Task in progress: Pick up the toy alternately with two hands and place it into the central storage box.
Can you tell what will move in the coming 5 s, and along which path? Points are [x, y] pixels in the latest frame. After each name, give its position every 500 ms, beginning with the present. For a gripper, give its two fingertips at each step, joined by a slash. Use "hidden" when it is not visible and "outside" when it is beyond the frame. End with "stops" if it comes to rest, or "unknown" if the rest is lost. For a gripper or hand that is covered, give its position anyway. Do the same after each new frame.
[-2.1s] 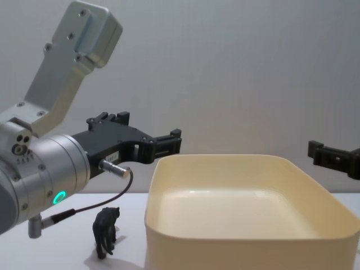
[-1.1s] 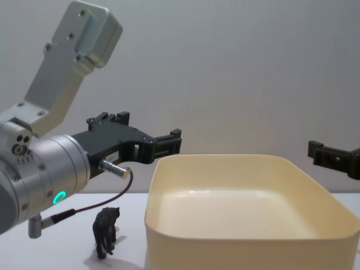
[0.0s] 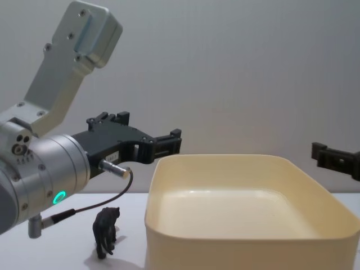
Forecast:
tan toy lioness: hidden hidden hidden hidden hidden hidden hidden [355, 199] [350, 159] [344, 119] [286, 219]
robot's right gripper: [313, 148]/outside [359, 158]/outside outside outside [359, 226]/outside [352, 234]/outside [359, 234]/outside outside outside [334, 130]/[349, 127] [272, 152]/[303, 146]

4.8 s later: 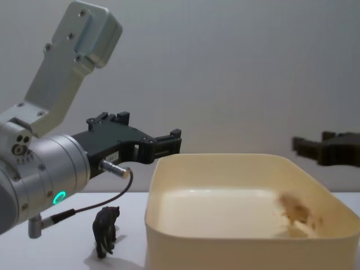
tan toy lioness: [297, 211] [271, 231] [271, 231] [271, 231] [271, 231] [271, 231] [271, 231] [271, 231] [270, 231] [267, 230] [264, 230]
robot's right gripper: [297, 140]/[321, 135] [263, 155]/[305, 146] [318, 133]/outside outside outside outside outside outside outside outside [307, 145]/[319, 145]

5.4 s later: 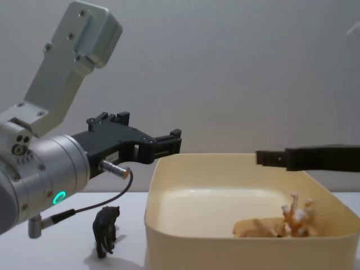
black toy panther: [105, 230] [105, 230] [105, 230] [105, 230] [105, 230] [105, 230] [105, 230] [105, 230] [105, 229] [105, 214] [120, 188]
robot's left gripper: [123, 121]/[171, 139] [123, 121]/[171, 139] [123, 121]/[171, 139] [97, 131]/[146, 147] [72, 158]/[120, 170] [68, 198]/[114, 209] [68, 218]/[112, 228] [79, 221]/[121, 230] [91, 223]/[119, 229] [100, 218]/[114, 221] [103, 178]/[117, 181]
robot's right gripper: [259, 155]/[282, 153] [276, 143]/[316, 140] [335, 119]/outside [354, 110]/outside outside stops

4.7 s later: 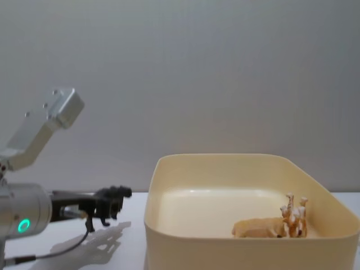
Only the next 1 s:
black toy panther: [106, 205] [130, 176] [154, 148]
robot's left gripper: [100, 204]/[114, 206] [110, 163]/[124, 166] [144, 140]/[157, 145]

